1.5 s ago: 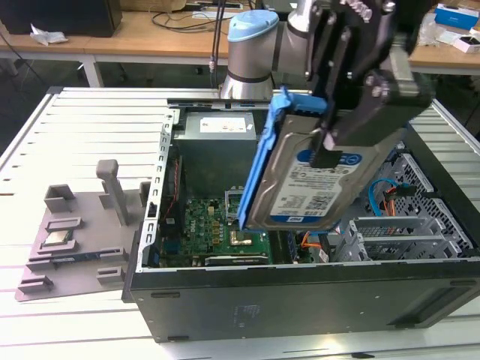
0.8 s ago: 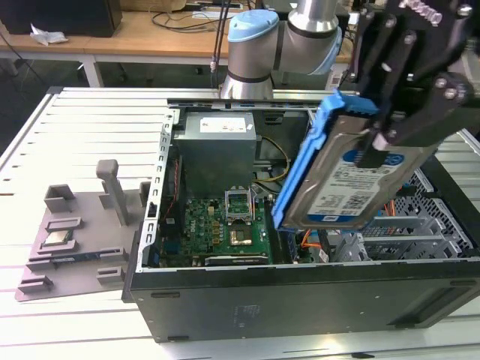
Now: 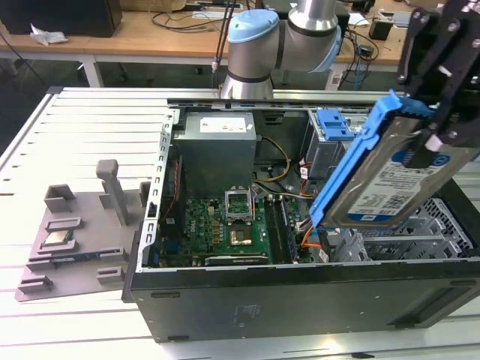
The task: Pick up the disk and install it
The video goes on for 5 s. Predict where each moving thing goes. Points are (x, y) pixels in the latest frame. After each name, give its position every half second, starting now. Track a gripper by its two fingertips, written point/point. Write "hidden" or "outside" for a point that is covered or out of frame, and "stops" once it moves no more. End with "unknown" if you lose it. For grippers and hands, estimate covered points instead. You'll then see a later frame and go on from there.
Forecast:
hard disk in blue caddy: (401, 165) (419, 166) (438, 166) (454, 167) (457, 167) (457, 167) (457, 168) (455, 170) (451, 172) (444, 176) (437, 181)
gripper: (394, 142)/(407, 162) (427, 143)/(442, 162) (447, 143)/(463, 162) (461, 141)/(478, 160) (463, 143)/(478, 161) (463, 143)/(478, 161) (463, 143)/(478, 162) (460, 145)/(476, 164) (456, 147)/(472, 166) (449, 156)/(463, 174) (445, 159)/(459, 177)

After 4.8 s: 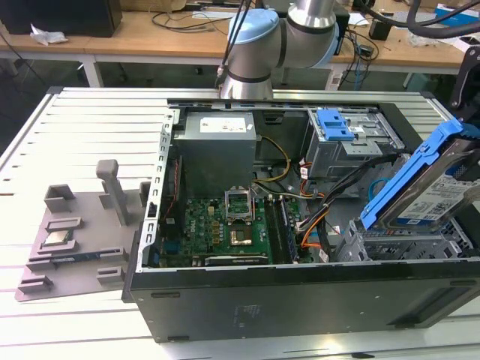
hard disk in blue caddy: (439, 179) (433, 185) (427, 190) (421, 196) (416, 201) (413, 204) (411, 207) (409, 209) (396, 229) (387, 244) (387, 244)
gripper: (447, 158)/(461, 176) (443, 161)/(457, 179) (437, 170)/(450, 188) (432, 177)/(444, 195) (410, 182)/(421, 200) (405, 189)/(416, 206) (401, 194)/(412, 212) (401, 194)/(411, 212) (400, 192)/(413, 214) (401, 194)/(412, 212) (406, 203)/(406, 203)

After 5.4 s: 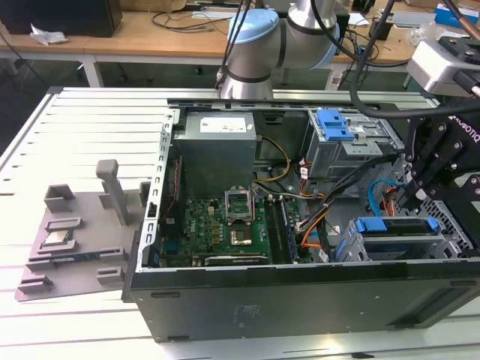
gripper: (406, 203)/(406, 203) (412, 202)/(412, 203) (417, 196)/(417, 196) (423, 186)/(423, 186) (417, 186)/(418, 187) (414, 184)/(415, 184) (412, 180)/(417, 188) (409, 180)/(414, 188) (407, 185)/(412, 193) (408, 189)/(413, 197) (408, 192)/(412, 199)

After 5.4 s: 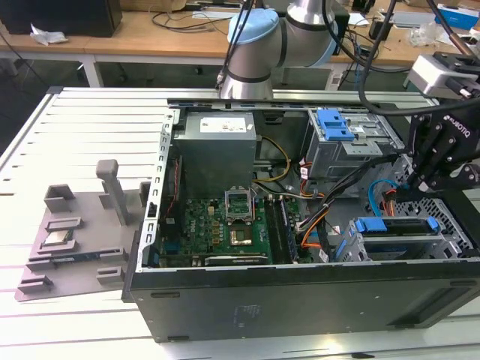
black power connector with orange wires: (401, 196) (403, 201) (405, 206) (407, 210) (408, 214) stops
gripper: (409, 193)/(411, 197) (413, 200)/(415, 204) (418, 210)/(420, 214) (418, 212)/(420, 217) (417, 214)/(420, 218) (417, 216)/(419, 220) (415, 215)/(420, 222) (422, 202)/(428, 210) (435, 188)/(435, 188) (437, 185)/(438, 185) (437, 184)/(438, 185)

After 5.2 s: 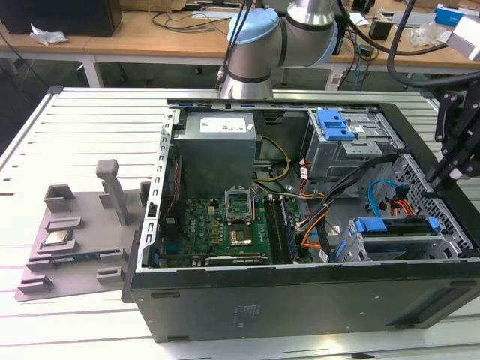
gripper: (437, 184)/(438, 185) (432, 177)/(443, 192) (425, 174)/(436, 189) (403, 176)/(413, 191) (396, 181)/(406, 196) (396, 182)/(405, 196) (399, 188)/(402, 191) (402, 194)/(404, 198) (402, 203)/(405, 206) (402, 208)/(405, 212) (403, 211)/(405, 214)

